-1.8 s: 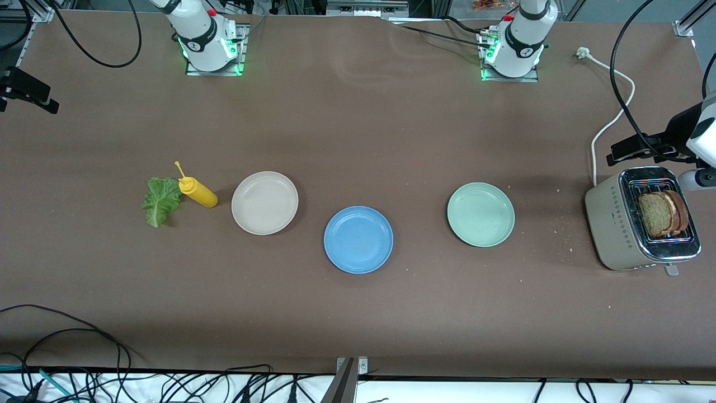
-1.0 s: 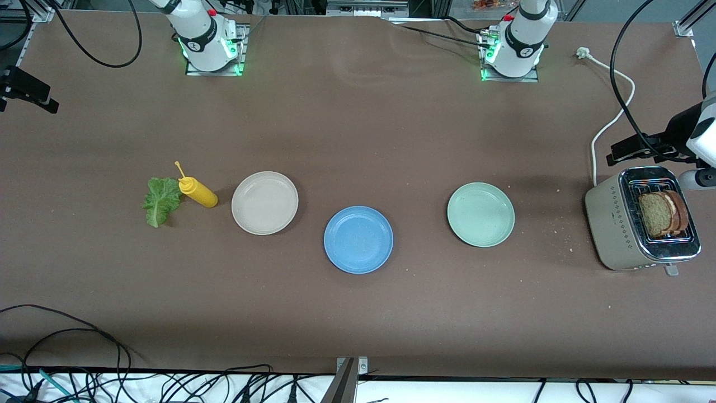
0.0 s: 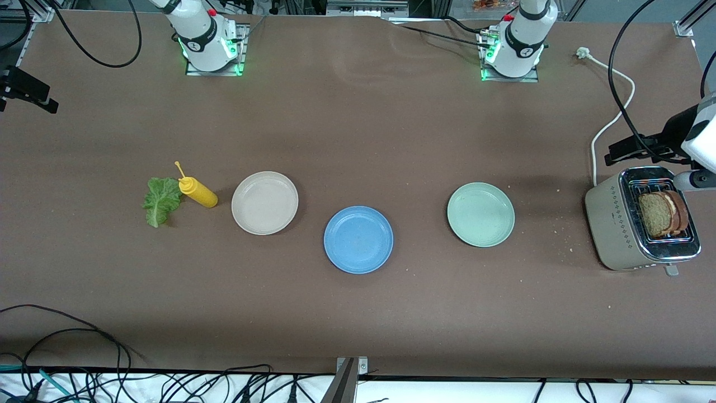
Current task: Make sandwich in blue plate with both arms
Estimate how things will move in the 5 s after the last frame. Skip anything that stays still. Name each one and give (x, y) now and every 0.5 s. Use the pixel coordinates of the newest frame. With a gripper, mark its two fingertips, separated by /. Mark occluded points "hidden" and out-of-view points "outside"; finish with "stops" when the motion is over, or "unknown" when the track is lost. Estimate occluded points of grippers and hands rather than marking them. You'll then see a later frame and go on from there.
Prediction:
robot's left gripper: (607, 161)/(651, 158) (608, 160)/(651, 158) (607, 160)/(650, 158) (607, 160)/(650, 158) (607, 160)/(650, 158) (608, 160)/(652, 158) (641, 171)/(686, 170) (656, 195)/(700, 197) (650, 204)/(685, 207) (651, 204)/(685, 208) (649, 205)/(679, 208)

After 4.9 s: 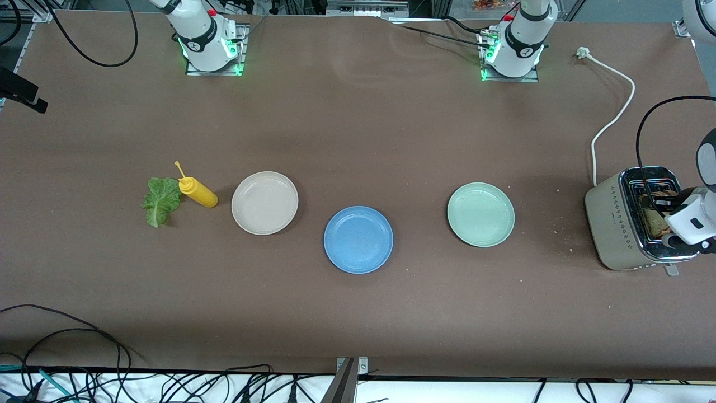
light brown bread slice: (656, 215) (656, 215) (656, 215) (656, 215) (656, 215) (655, 215) (654, 214) (656, 209) (658, 196) (658, 179) (619, 176)
robot's left gripper: (649, 205)/(680, 208) (651, 205)/(679, 208) (658, 204)/(687, 208) (654, 207)/(683, 211) (654, 208)/(682, 212) (659, 209)/(676, 211) (671, 209)/(672, 209) (677, 208)/(678, 208) (691, 190)/(692, 190) (701, 163)/(702, 163) (658, 164)/(659, 164)

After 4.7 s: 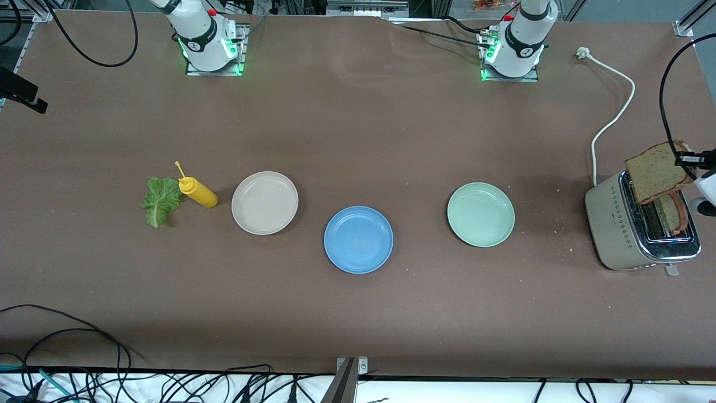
light brown bread slice: (658, 171) (589, 180) (495, 205) (406, 236) (386, 237) (367, 239) (351, 240) stops
robot's left gripper: (692, 160)/(693, 160) (616, 167)/(617, 167) (520, 187)/(520, 186) (422, 217)/(423, 216) (383, 227)/(384, 226) (364, 224)/(364, 224) (360, 222)/(361, 221) (362, 222)/(363, 222) (367, 223)/(367, 222) (370, 220)/(372, 219) (366, 227)/(386, 214)
robot's right gripper: outside/(43, 109) outside/(43, 109) outside/(43, 109) outside/(42, 109) outside/(42, 109) outside/(42, 109) outside/(43, 110) outside/(42, 113) outside/(43, 113) outside/(44, 113) (14, 113)/(60, 113)

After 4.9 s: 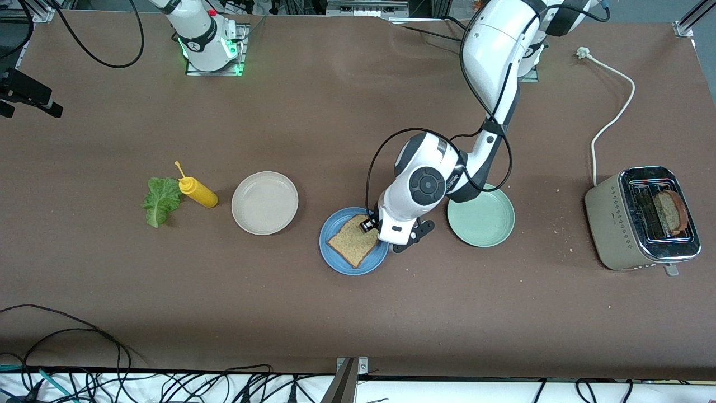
green lettuce leaf: (161, 200) (161, 200) (161, 200) (161, 200) (162, 200) (161, 200) (159, 201) (153, 191) (146, 176) (138, 162) (183, 165)
robot's left gripper: (365, 226)/(382, 215) (406, 223)/(434, 205) (497, 206)/(529, 186) (571, 180)/(609, 164) (612, 175)/(654, 166) (627, 170)/(670, 165) (634, 165)/(678, 163) (625, 165)/(669, 163) (622, 165)/(666, 164) stops
robot's right gripper: (13, 113)/(59, 113) (12, 113)/(57, 113) (11, 120)/(58, 123) (71, 161)/(109, 164) (103, 198)/(135, 200) (127, 201)/(155, 202) (140, 210)/(159, 210) (144, 209)/(145, 209) (140, 208)/(141, 208) (132, 180)/(133, 181) (137, 159)/(138, 159)

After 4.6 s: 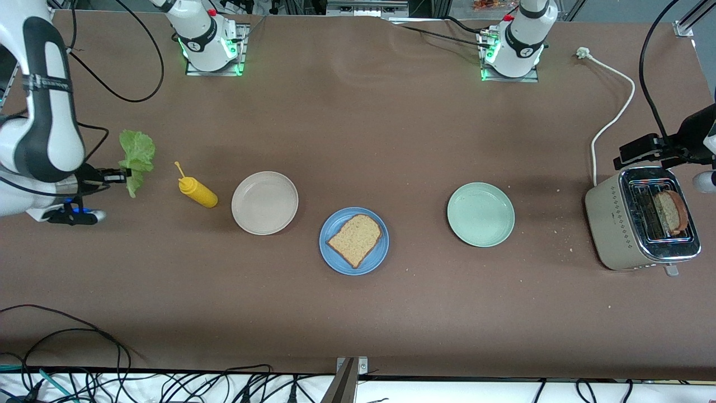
green lettuce leaf: (136, 159) (197, 168) (258, 176) (296, 193) (328, 213) (355, 229) stops
robot's left gripper: (616, 165)/(661, 165) (616, 165)/(661, 165) (617, 165)/(662, 164) (616, 164)/(661, 164) (616, 164)/(661, 164) (616, 164)/(661, 164) (616, 164)/(661, 164) (616, 164)/(661, 164) (617, 164)/(662, 164) (622, 165)/(667, 164) (650, 168)/(698, 165)
robot's right gripper: (127, 172)/(128, 172) (150, 160)/(151, 160) (232, 180)/(232, 181) (309, 227)/(310, 228) (340, 241)/(340, 241) (334, 228)/(342, 241) (281, 204)/(306, 225) (210, 178)/(246, 190) (142, 171)/(183, 169) (110, 178)/(149, 169) (96, 191)/(124, 172)

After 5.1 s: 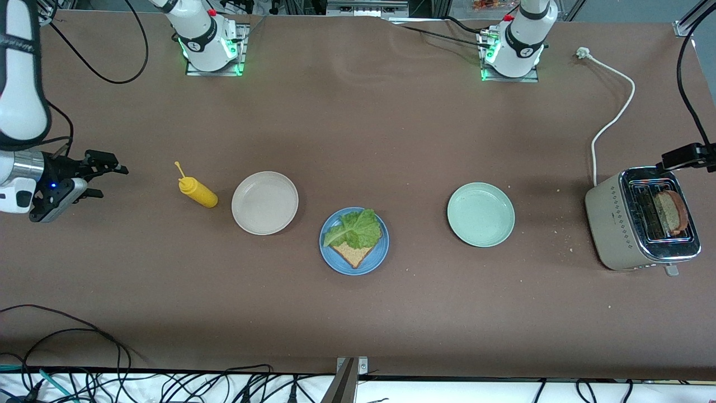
dark-crusted bread slice: (669, 213) (669, 213) (669, 213) (671, 213) (673, 213) (675, 212) (683, 209) (699, 190) (705, 168) (699, 163) (693, 158)
yellow mustard bottle: (197, 190) (197, 190) (197, 190) (197, 190) (197, 190) (197, 191) (197, 194) (196, 206) (204, 212) (228, 212) (251, 212)
robot's left gripper: (659, 169)/(707, 167) (673, 197)/outside (670, 213)/(707, 211) (662, 215)/(690, 212) (678, 211)/(683, 211) (680, 213)/(684, 213) (696, 208)/(700, 208) outside outside outside outside
robot's right gripper: (101, 193)/(125, 172) (135, 209)/(144, 180) (154, 216)/(159, 186) (178, 215)/(179, 185) (193, 211)/(193, 182) (202, 206)/(200, 179) (205, 200)/(205, 190) (201, 210)/(201, 206) (207, 216)/(208, 212) (235, 221)/(238, 216) (253, 216)/(255, 212)

